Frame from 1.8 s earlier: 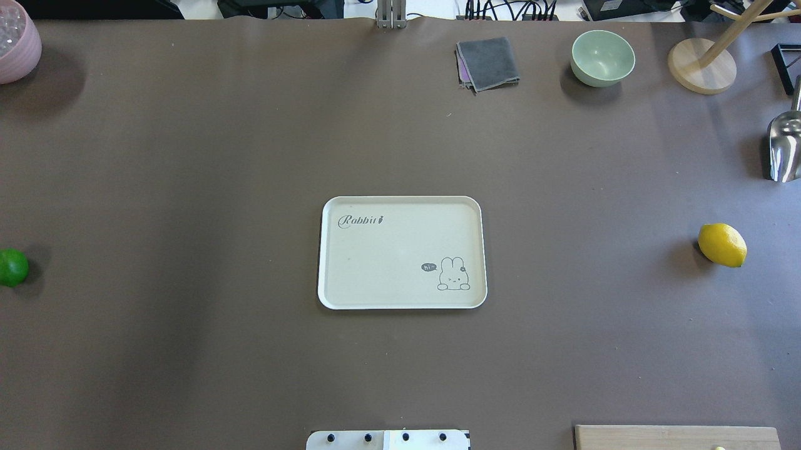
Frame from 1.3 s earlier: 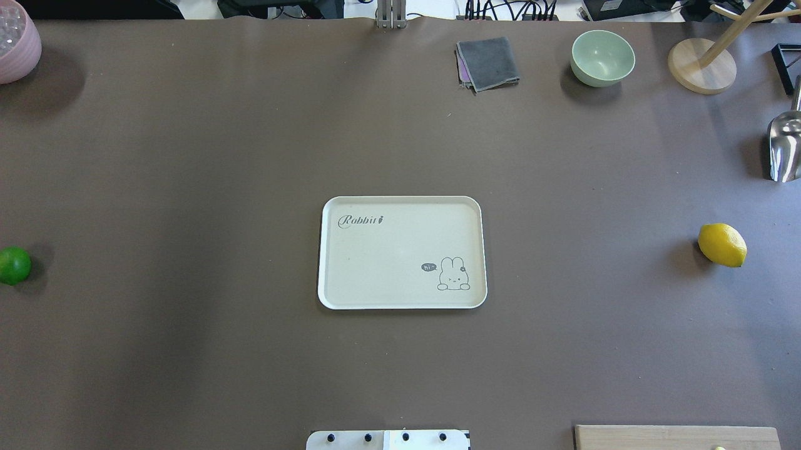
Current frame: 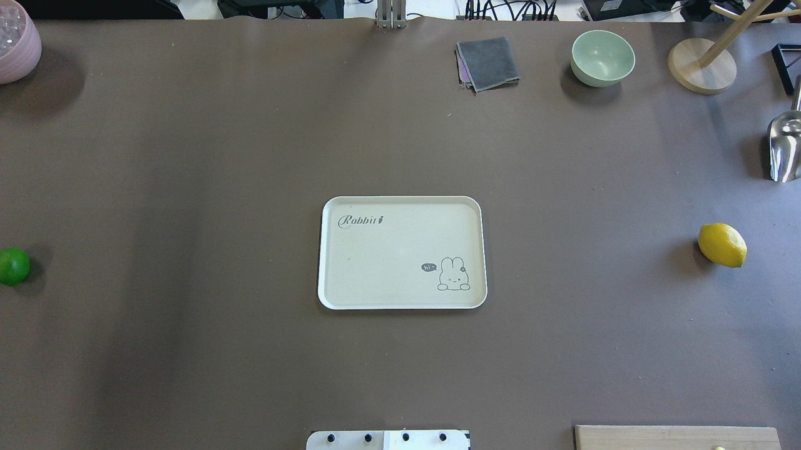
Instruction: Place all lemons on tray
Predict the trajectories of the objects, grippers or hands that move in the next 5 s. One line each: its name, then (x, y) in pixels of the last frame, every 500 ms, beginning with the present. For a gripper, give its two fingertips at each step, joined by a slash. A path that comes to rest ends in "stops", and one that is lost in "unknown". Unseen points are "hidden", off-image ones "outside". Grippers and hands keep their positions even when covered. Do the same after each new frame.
green lime: (11, 266) (11, 266) (11, 266) (12, 266) (16, 265) (103, 234) (189, 204) (292, 199) (355, 220) stops
robot's left gripper: outside outside outside outside/(23, 258) (5, 259)/(30, 266) (48, 231)/(68, 235) (153, 185)/(171, 183) (290, 191)/(310, 187) (342, 214)/(364, 210) (324, 208)/(361, 202) (221, 161)/(261, 162)

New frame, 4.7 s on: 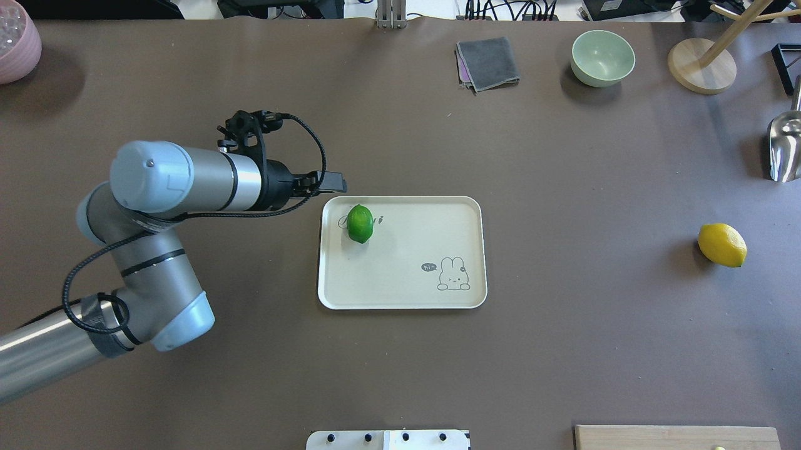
yellow lemon: (722, 245) (722, 245) (722, 245) (722, 245) (722, 244) (707, 241) (623, 223) (539, 205) (488, 212) (450, 218) (451, 214)
robot's left gripper: (299, 192)/(339, 187) (175, 150)/(215, 153) (124, 142)/(163, 149) (122, 142)/(161, 149) (122, 141)/(161, 148) (122, 142)/(161, 148) (122, 142)/(161, 149) (123, 142)/(162, 149) (124, 143)/(163, 150) (124, 144)/(163, 150) (116, 144)/(155, 150)
robot's right gripper: outside outside (742, 224)/(787, 206) (719, 248)/(757, 229) (709, 262)/(744, 242) (706, 258)/(732, 243) (648, 223)/(672, 213) (522, 214)/(549, 211) (441, 212)/(475, 214) (432, 190)/(478, 192) (500, 147)/(547, 145)

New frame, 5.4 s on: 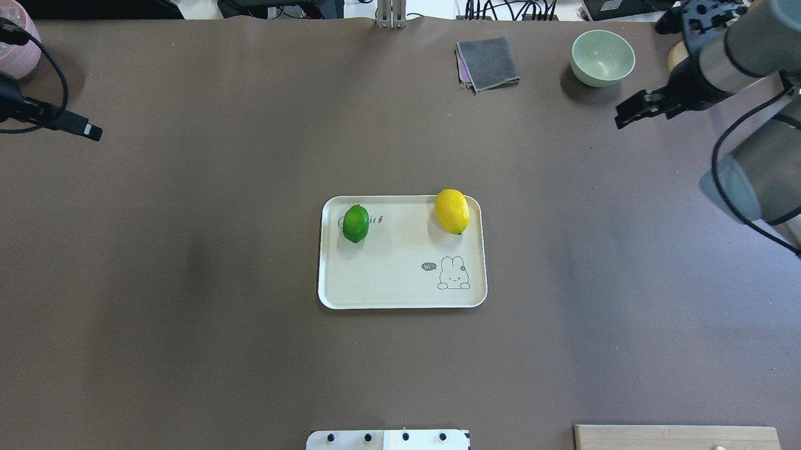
robot's left gripper: (60, 124)/(98, 135) outside outside outside outside outside outside outside stops
robot's right gripper: (618, 125)/(663, 115) outside outside outside outside outside outside outside outside outside outside

